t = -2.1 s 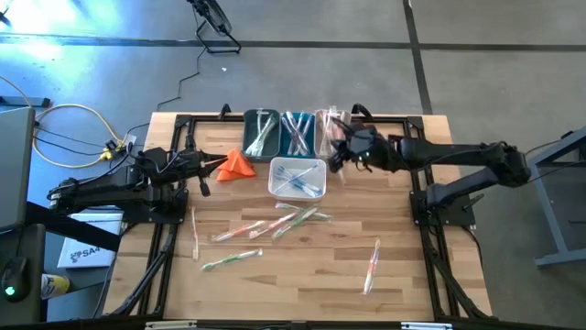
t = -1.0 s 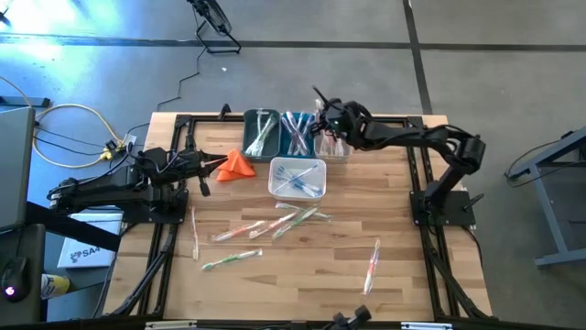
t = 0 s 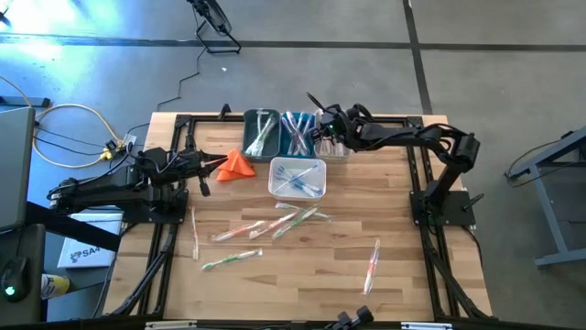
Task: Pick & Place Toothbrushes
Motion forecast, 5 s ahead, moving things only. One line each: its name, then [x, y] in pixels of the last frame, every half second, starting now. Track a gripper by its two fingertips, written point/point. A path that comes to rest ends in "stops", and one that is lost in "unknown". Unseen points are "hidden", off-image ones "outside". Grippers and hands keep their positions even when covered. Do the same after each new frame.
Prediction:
robot's right gripper: [323, 120]/[324, 120] [321, 119]/[328, 116] [327, 122]/[332, 119] [334, 165]/[338, 162] [352, 188]/[358, 187] [368, 204]/[374, 204] [375, 224]/[382, 225] [380, 236]/[387, 236] [379, 241]/[386, 241] [376, 245]/[382, 244] [375, 243]/[379, 242]

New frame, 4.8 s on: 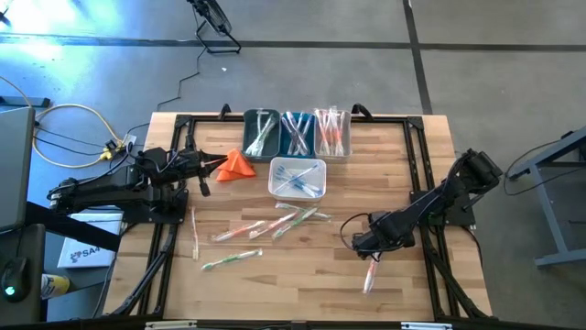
wrapped orange toothbrush: [373, 267] [370, 263] [368, 258] [359, 248] [352, 229] [346, 201] [342, 172] [338, 142] [345, 132] [353, 121] [344, 131]
robot's right gripper: [375, 243]/[381, 242] [374, 242]/[377, 242] [367, 236]/[369, 236] [361, 226]/[362, 226] [355, 204]/[355, 204] [342, 183]/[342, 183] [334, 155]/[335, 155] [341, 126]/[341, 125] [357, 100]/[357, 100] [359, 103]/[360, 103] [349, 114]/[349, 114]

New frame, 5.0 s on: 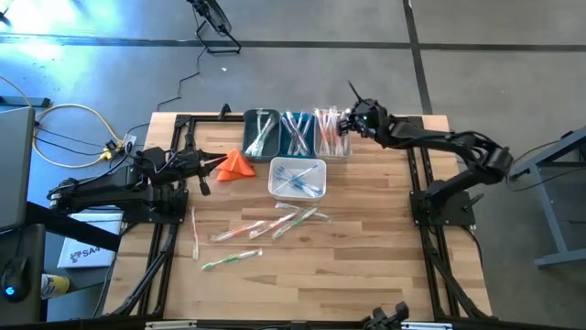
robot's left gripper: [228, 155]/[228, 157] [228, 155]/[228, 157] [228, 155]/[228, 157] [228, 155]/[228, 157] [228, 155]/[228, 157] [228, 155]/[228, 157] [228, 156]/[228, 157] [228, 160]/[229, 161] [238, 176]/[238, 177] [243, 205]/[243, 206] [243, 218]/[243, 219]
robot's right gripper: [349, 114]/[349, 114] [345, 119]/[347, 118] [337, 119]/[343, 116] [336, 110]/[343, 107] [330, 133]/[336, 128] [322, 169]/[326, 162] [326, 181]/[327, 178] [340, 168]/[340, 168] [331, 167]/[331, 167] [325, 167]/[325, 167] [329, 156]/[329, 156]

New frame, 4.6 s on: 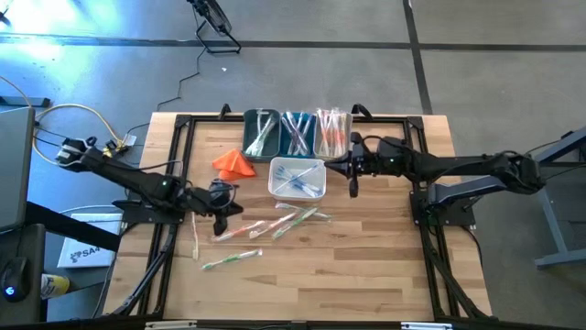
wrapped green toothbrush: [232, 259] [232, 259] [232, 259] [232, 259] [232, 259] [230, 259] [228, 259] [225, 255] [226, 231] [235, 184] [249, 130]
robot's left gripper: [244, 209]/[244, 210] [239, 221]/[239, 222] [235, 245]/[235, 246] [235, 247]/[236, 253] [240, 250]/[241, 257] [241, 253]/[242, 260] [239, 257]/[239, 259] [236, 257]/[236, 258] [238, 230]/[238, 232] [243, 179]/[243, 180] [254, 121]/[255, 121]

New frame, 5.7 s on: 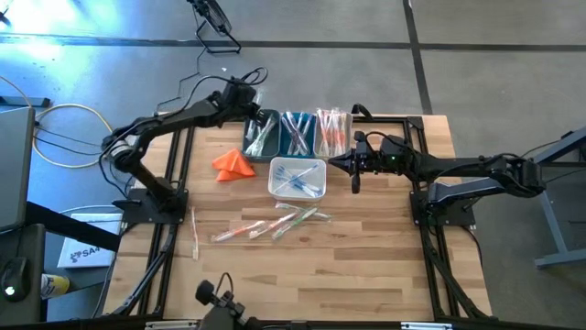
wrapped green toothbrush: [255, 115] [256, 129] stops
robot's left gripper: [258, 105]/[259, 105] [258, 114]/[259, 114] [257, 116]/[260, 118] [255, 107]/[262, 112] [256, 113]/[259, 117] [244, 131]/[244, 132] [213, 166]/[214, 167] [203, 195]/[204, 195] [199, 217]/[200, 217] [189, 240]/[189, 240] [192, 242]/[192, 242]

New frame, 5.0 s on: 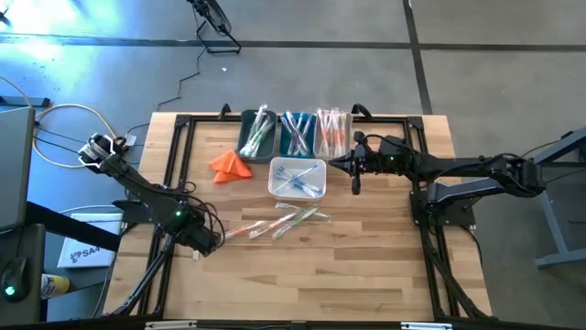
wrapped orange toothbrush: [194, 234] [194, 234] [194, 234] [195, 233] [196, 231] [199, 221] [209, 204] [230, 183] [256, 168] [282, 153] [295, 150]
robot's left gripper: [192, 242]/[192, 242] [188, 242]/[197, 245] [194, 249]/[201, 251] [192, 249]/[199, 251] [196, 251]/[197, 251] [194, 246]/[194, 246] [208, 221]/[208, 221] [226, 195]/[226, 195] [255, 170]/[255, 170] [278, 166]/[278, 166] [290, 168]/[290, 168]

